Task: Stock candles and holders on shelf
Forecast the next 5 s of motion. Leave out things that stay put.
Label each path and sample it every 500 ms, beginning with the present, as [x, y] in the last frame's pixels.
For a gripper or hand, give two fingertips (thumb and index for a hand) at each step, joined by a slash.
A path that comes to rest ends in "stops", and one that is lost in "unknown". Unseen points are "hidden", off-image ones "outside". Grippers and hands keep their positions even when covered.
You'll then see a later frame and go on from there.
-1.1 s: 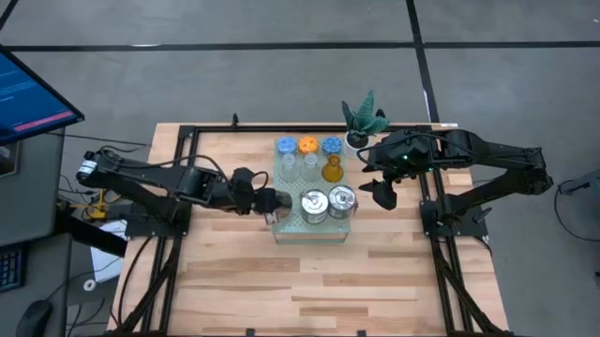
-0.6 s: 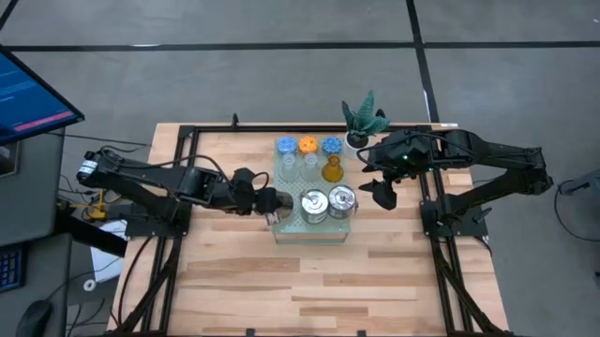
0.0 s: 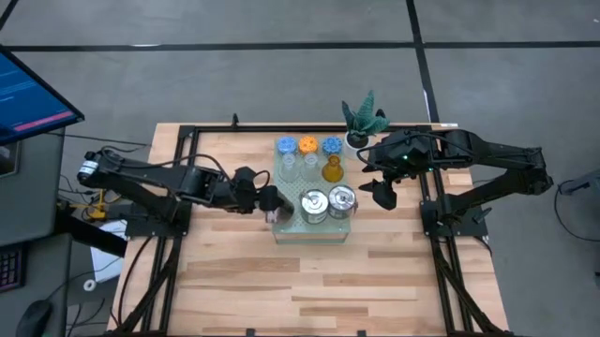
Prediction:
robot's left gripper: [264, 204]/[283, 202] [266, 202]/[286, 200] [266, 201]/[286, 201] [271, 201]/[290, 200] [270, 198]/[288, 197] [269, 197]/[287, 196] [258, 191]/[273, 187] [236, 176]/[239, 179] [223, 168]/[220, 172] [208, 152]/[202, 174] [228, 179]/[218, 201]
robot's right gripper: [359, 187]/[362, 172] [359, 187]/[362, 172] [359, 187]/[362, 172] [359, 187]/[362, 172] [359, 187]/[362, 172] [359, 187]/[362, 172] [359, 187]/[362, 172] [359, 187]/[362, 172] [359, 187]/[362, 171] [391, 161]/[387, 141] [412, 182]/[407, 165]

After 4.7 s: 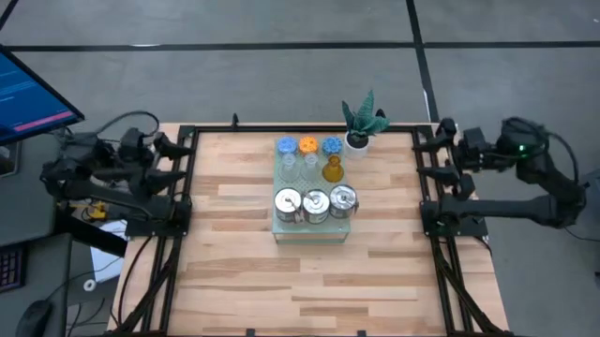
human hand: outside outside outside outside outside outside [11, 331]/[31, 323] [22, 317]/[43, 313] [32, 308]/[52, 308] [29, 313]/[50, 313] [22, 315]/[45, 314]
robot's left gripper: [204, 152]/[198, 175] [238, 190]/[228, 211] [240, 202]/[229, 220] [237, 207]/[227, 225] [238, 207]/[230, 225] [239, 207]/[231, 225] [241, 210]/[234, 227] [236, 203]/[227, 222] stops
robot's right gripper: [413, 166]/[409, 146] [405, 194]/[397, 178] [394, 208]/[386, 193] [389, 216]/[381, 201] [387, 218]/[379, 203] stops

